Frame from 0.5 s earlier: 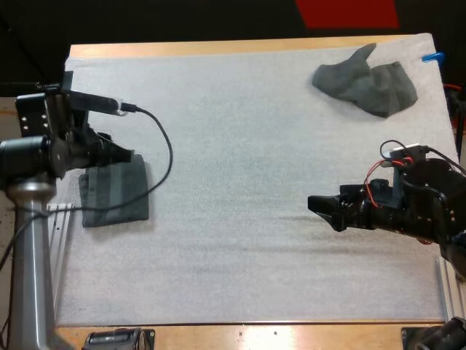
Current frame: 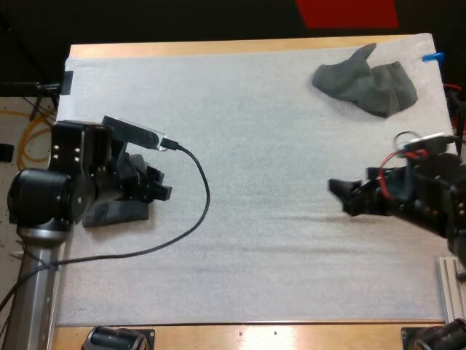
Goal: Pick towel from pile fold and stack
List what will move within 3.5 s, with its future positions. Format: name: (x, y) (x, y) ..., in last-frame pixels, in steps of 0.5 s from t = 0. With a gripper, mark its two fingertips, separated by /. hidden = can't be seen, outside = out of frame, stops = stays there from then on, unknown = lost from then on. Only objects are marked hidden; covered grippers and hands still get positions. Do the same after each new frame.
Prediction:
robot's left gripper: (129, 164)/(164, 170) (94, 149)/(134, 154) (79, 193)/(118, 194) (51, 277)/(98, 281) (93, 308)/(132, 318) (83, 260)/(123, 264) (96, 246)/(132, 248) (96, 247)/(132, 248)
robot's right gripper: (334, 185)/(369, 163) (405, 179)/(449, 164) (423, 200)/outside (457, 244)/outside (445, 276)/outside (436, 245)/outside (420, 244)/outside (420, 243)/outside

